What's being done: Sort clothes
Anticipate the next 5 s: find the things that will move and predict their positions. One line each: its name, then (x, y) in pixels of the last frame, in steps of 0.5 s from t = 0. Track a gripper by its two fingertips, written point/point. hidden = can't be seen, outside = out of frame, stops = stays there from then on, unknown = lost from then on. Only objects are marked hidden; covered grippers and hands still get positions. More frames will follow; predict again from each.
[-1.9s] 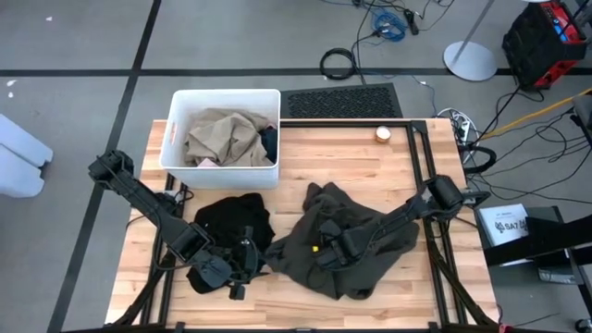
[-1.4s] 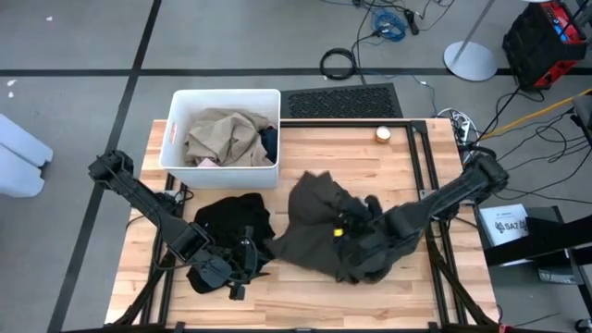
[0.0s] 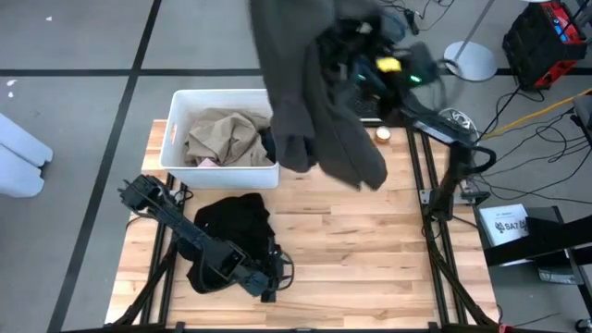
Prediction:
dark gray garment: (316, 81) (285, 81) (240, 122) (250, 142) (252, 144) (253, 146) (251, 147) (248, 147) (249, 146) (236, 135) (218, 137)
robot's left gripper: (290, 264)/(290, 277) (294, 259)/(294, 271) (293, 259)/(294, 271) (293, 261)/(293, 273) (293, 261)/(293, 273) (294, 261)/(294, 273) (300, 256)/(300, 268) (302, 252)/(301, 264) (301, 256)/(300, 268) (299, 261)/(299, 273) (298, 264)/(297, 276)
robot's right gripper: (315, 16)/(315, 11) (295, 7)/(293, 4) (230, 83)/(230, 82) (239, 116)/(240, 115) (240, 112)/(246, 105) (268, 109)/(273, 101) (273, 153)/(278, 132) (281, 171)/(284, 150) (286, 155)/(287, 152) (270, 116)/(271, 113) (240, 117)/(241, 114)

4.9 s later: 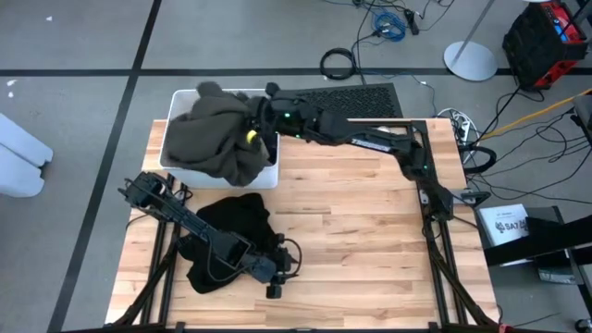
dark gray garment: (216, 136) (223, 140) (223, 140) (239, 143) (256, 146) (266, 148) (290, 146) (306, 144) stops
white laundry basket: (222, 139) (222, 139) (222, 139) (241, 141) (260, 142) (271, 143) (295, 142) (310, 142) stops
robot's right gripper: (236, 113)/(238, 110) (256, 120)/(258, 116) (259, 128)/(261, 124) (300, 127)/(301, 123) (285, 132)/(286, 128) (264, 146)/(265, 143) (314, 151)/(315, 147) (316, 144)/(317, 138) (317, 141)/(324, 121) (322, 147)/(330, 125) (337, 204)/(342, 179)

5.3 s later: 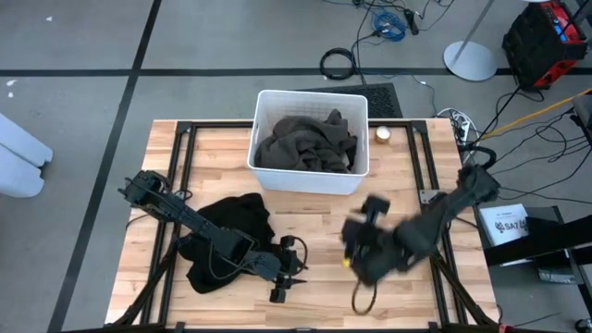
black shirt: (229, 240) (229, 240) (229, 240) (229, 240) (229, 240) (232, 243) (236, 248) (240, 253) (252, 256) (270, 256) (272, 256)
robot's left gripper: (307, 269)/(305, 282) (264, 261)/(264, 275) (236, 266)/(236, 279) (240, 259)/(238, 272) (246, 248)/(239, 257) (246, 244)/(239, 253) (241, 247)/(241, 248) (273, 245)/(273, 245) (276, 191)/(276, 191) (269, 178)/(269, 179) (268, 180)/(269, 181)
robot's right gripper: (342, 235)/(351, 211) (318, 280)/(322, 257) (320, 282)/(324, 259) (319, 281)/(324, 259) (317, 281)/(323, 258) (317, 281)/(323, 258) (317, 281)/(323, 258) (317, 280)/(323, 258) (317, 280)/(323, 258) (318, 282)/(322, 260) (321, 263)/(330, 243)

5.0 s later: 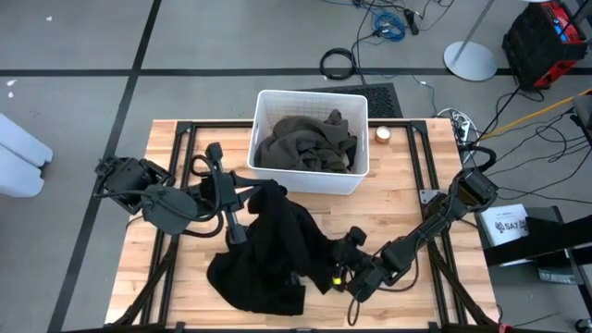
black shirt: (272, 256) (272, 256) (288, 243) (303, 230) (308, 201) (313, 171) (320, 232) (321, 267) (314, 265) stops
black underwear with patterned waistband: (282, 283) (282, 283) (288, 283) (294, 282) (333, 265) (372, 248) (378, 253) (381, 256) stops
robot's left gripper: (268, 180)/(269, 181) (267, 181)/(267, 182) (267, 184)/(267, 185) (261, 171)/(262, 172) (214, 99)/(215, 100) (201, 114)/(201, 115) (222, 216)/(222, 216) (243, 277)/(243, 278) (238, 231)/(238, 232) (234, 232)/(236, 240) (246, 228)/(249, 240)
robot's right gripper: (321, 263)/(330, 243) (318, 250)/(327, 230) (324, 236)/(324, 235) (345, 193)/(345, 193) (402, 121)/(402, 121) (396, 173)/(396, 173) (380, 267)/(380, 267) (373, 295)/(373, 295) (371, 249)/(371, 249) (365, 250)/(367, 246) (359, 258)/(368, 246)

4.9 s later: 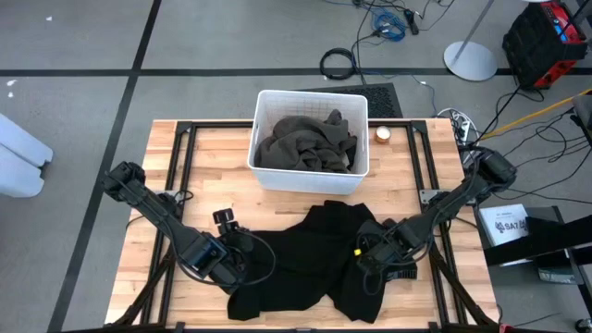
black shirt: (314, 265) (314, 265) (301, 267) (284, 270) (280, 270) stops
black underwear with patterned waistband: (381, 256) (381, 257) (354, 259) (321, 261) (313, 263) (313, 264) (313, 264) (314, 264) (356, 250) (368, 246) (370, 246)
robot's left gripper: (245, 228)/(248, 240) (248, 227)/(251, 239) (248, 226)/(252, 238) (243, 232)/(246, 245) (241, 239)/(243, 252) (248, 247)/(250, 260) (263, 250)/(265, 263) stops
robot's right gripper: (363, 256)/(371, 244) (363, 253)/(364, 252) (348, 259)/(348, 259) (278, 260)/(278, 260) (269, 277)/(271, 271) (284, 270)/(288, 258) (323, 272)/(328, 257) (336, 271)/(337, 270) (392, 254)/(392, 254) (383, 239)/(386, 237) (356, 251)/(368, 241)

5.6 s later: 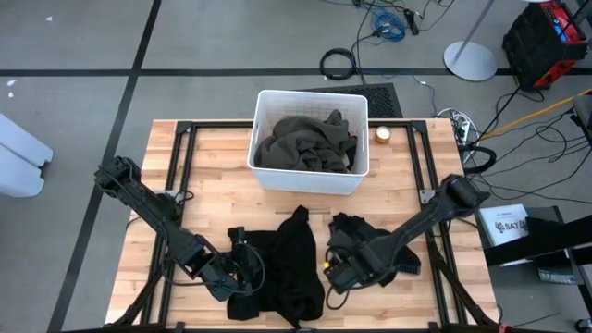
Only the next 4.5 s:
black underwear with patterned waistband: (373, 246) (370, 246) (368, 246) (357, 219) (339, 174) (322, 129) (321, 136) (321, 140) stops
robot's left gripper: (265, 252)/(266, 265) (265, 252)/(266, 265) (265, 252)/(266, 265) (269, 242)/(271, 254) (272, 237)/(274, 249) (280, 231)/(281, 243) (279, 237)/(280, 249) stops
robot's right gripper: (336, 256)/(346, 244) (343, 251)/(353, 240) (345, 249)/(346, 248) (344, 198)/(344, 198) (325, 93)/(325, 93) (314, 116)/(314, 116) (310, 146)/(310, 146) (310, 154)/(310, 154) (312, 162)/(314, 160) (312, 153)/(318, 145)

